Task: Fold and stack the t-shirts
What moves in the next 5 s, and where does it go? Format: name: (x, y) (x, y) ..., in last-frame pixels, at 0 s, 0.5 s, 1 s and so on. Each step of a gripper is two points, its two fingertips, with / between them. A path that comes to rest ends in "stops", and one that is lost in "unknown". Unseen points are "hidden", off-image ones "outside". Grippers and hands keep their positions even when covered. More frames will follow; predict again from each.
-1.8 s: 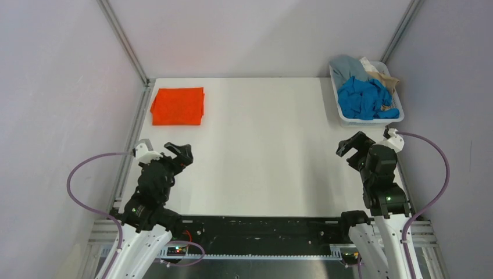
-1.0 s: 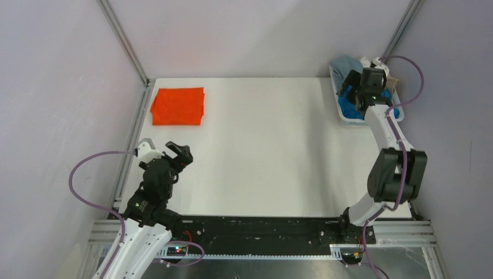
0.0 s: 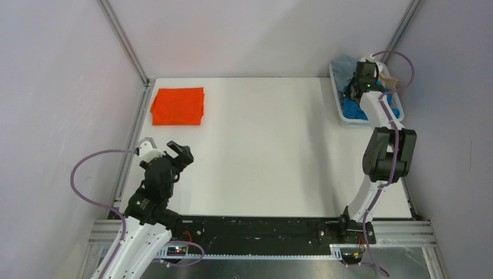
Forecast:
bright blue t-shirt: (366, 99) (371, 97) (376, 94) (364, 55) (286, 96) (259, 157) (260, 171) (263, 170) (263, 170) (263, 170) (262, 155)
grey-blue t-shirt: (347, 72) (343, 88) (338, 105) (338, 108) (338, 109) (339, 106) stops
white laundry basket: (367, 94) (366, 100) (366, 105) stops
tan garment: (383, 89) (381, 96) (379, 103) stops
robot's left gripper: (169, 159)/(187, 147) (169, 159)/(187, 147) (168, 159)/(186, 147) (168, 159)/(186, 147) (170, 158)/(188, 147) (179, 159)/(195, 149) (219, 183)/(237, 183) (235, 210)/(254, 216) (244, 212)/(244, 212) (222, 173)/(222, 173) (202, 142)/(202, 142)
robot's right gripper: (351, 95)/(351, 95) (392, 57)/(392, 57) (387, 49)/(387, 49) outside outside (293, 128)/(293, 128) (312, 145)/(333, 154) (318, 148)/(339, 159) (313, 146)/(333, 156) (309, 146)/(324, 154) (313, 132)/(313, 132)

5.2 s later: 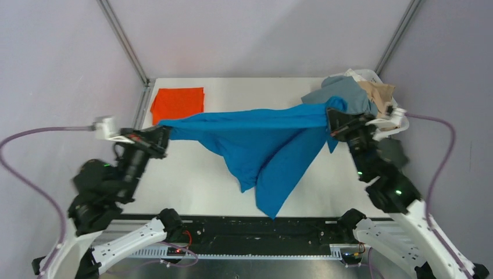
bright blue t-shirt: (262, 146) (254, 145) (262, 152) (264, 158) (264, 160) (263, 158) (262, 157) (255, 163) (255, 163) (256, 163) (261, 165)
robot's left gripper: (172, 120)/(172, 120) (134, 119)/(134, 119) (179, 93)/(180, 93) (188, 121)/(207, 114) (211, 113)/(228, 108) (221, 137)/(238, 131) (227, 174)/(242, 167) (254, 198)/(271, 200) (232, 139)/(250, 136) (221, 142)/(238, 136) (217, 146)/(234, 140)
robot's right gripper: (328, 108)/(328, 108) (352, 96)/(352, 96) (305, 71)/(305, 71) (274, 103)/(293, 105) (267, 122)/(288, 123) (282, 169)/(302, 172) (274, 136)/(293, 141) (259, 129)/(277, 129) (268, 144)/(288, 144) (281, 153)/(299, 158) (313, 165)/(332, 176)

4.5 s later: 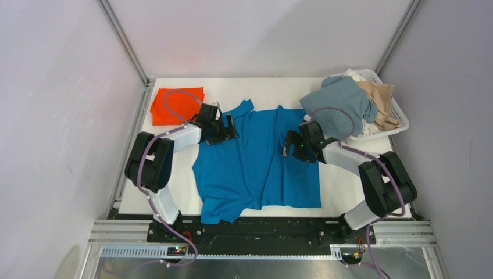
bright blue t-shirt: (257, 163) (262, 165) (267, 167) (267, 168) (267, 166) (268, 165) (268, 165) (268, 164) (266, 157) (262, 146) (262, 144)
grey-blue t-shirt: (339, 104) (339, 104) (339, 104) (339, 104) (339, 104) (339, 104) (339, 104) (338, 102) (339, 97) (341, 89) (341, 88)
white laundry basket: (366, 106) (366, 106) (366, 106) (366, 106) (366, 106) (366, 106) (366, 106) (366, 106) (366, 102) (365, 96) (365, 96)
robot's left gripper: (221, 142)/(238, 136) (217, 146)/(234, 141) (243, 104)/(258, 102) (254, 119)/(269, 116) (242, 105)/(257, 101) (217, 91)/(232, 85) (235, 107)/(252, 104) (227, 115)/(243, 110) (216, 109)/(232, 102) (216, 98)/(230, 90) (215, 101)/(232, 95)
robot's right gripper: (283, 154)/(301, 159) (314, 166)/(332, 177) (305, 159)/(324, 167) (303, 161)/(321, 169) (306, 158)/(325, 167) (308, 158)/(327, 167) (308, 146)/(327, 155) (307, 140)/(325, 149) (298, 125)/(315, 133) (298, 109)/(315, 116) (299, 114)/(319, 120)

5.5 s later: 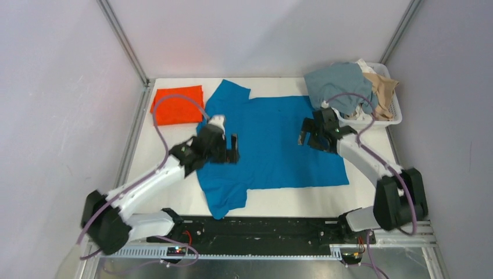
robot's left gripper: (217, 154)/(238, 155) (214, 204)/(234, 209) (217, 210)/(229, 213) (223, 210)/(223, 210) (228, 202)/(228, 202) (226, 199)/(226, 199) (220, 220)/(220, 220) (223, 189)/(223, 189) (220, 157)/(220, 157) (222, 141)/(222, 141) (209, 129)/(229, 128)
robot's right gripper: (302, 142)/(322, 148) (321, 158)/(341, 169) (324, 159)/(343, 171) (329, 166)/(345, 179) (332, 177)/(338, 183) (335, 181)/(335, 181) (328, 194)/(328, 194) (335, 185)/(335, 185) (332, 163)/(332, 163) (331, 149)/(331, 149) (326, 128)/(341, 140)

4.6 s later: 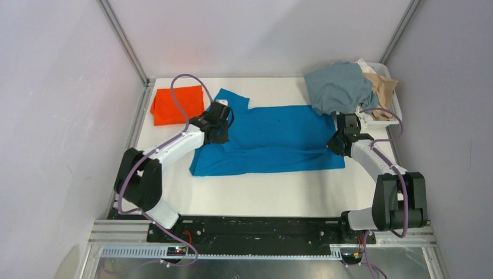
bright blue t-shirt: (263, 139) (263, 139) (263, 139) (263, 139) (263, 139) (263, 139) (262, 136) (262, 133) (262, 137) (263, 147) (263, 163)
robot's left gripper: (222, 139)/(222, 139) (209, 127)/(230, 124) (224, 147)/(243, 144) (237, 132)/(255, 128) (235, 127)/(253, 124) (232, 149)/(251, 147) (238, 128)/(255, 125) (236, 127)/(254, 128) (221, 142)/(239, 139) (218, 161)/(234, 156) (219, 180)/(235, 174)
robot's right gripper: (331, 148)/(331, 148) (325, 125)/(342, 137) (309, 144)/(327, 154) (312, 144)/(329, 155) (313, 143)/(331, 154) (313, 144)/(331, 155) (314, 145)/(332, 155) (310, 141)/(328, 151) (301, 142)/(319, 150) (312, 162)/(331, 172) (317, 178)/(336, 191)

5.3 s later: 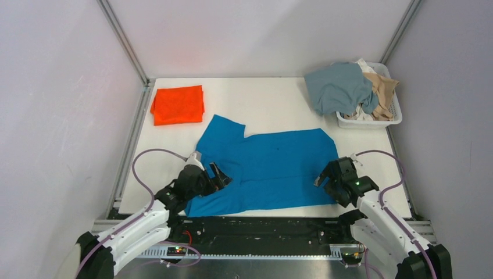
robot's left gripper: (215, 187)/(231, 180) (209, 182)/(227, 176) (201, 124)/(221, 117) (209, 114)/(225, 108) (211, 118)/(226, 112) (218, 123)/(219, 122) stops
robot's right gripper: (316, 185)/(334, 198) (318, 181)/(336, 195) (313, 150)/(333, 160) (316, 149)/(335, 158) (316, 147)/(336, 157) (317, 149)/(336, 158) (311, 128)/(330, 134) (309, 123)/(326, 126) (315, 132)/(329, 134) (321, 133)/(325, 134) (320, 133)/(320, 133)

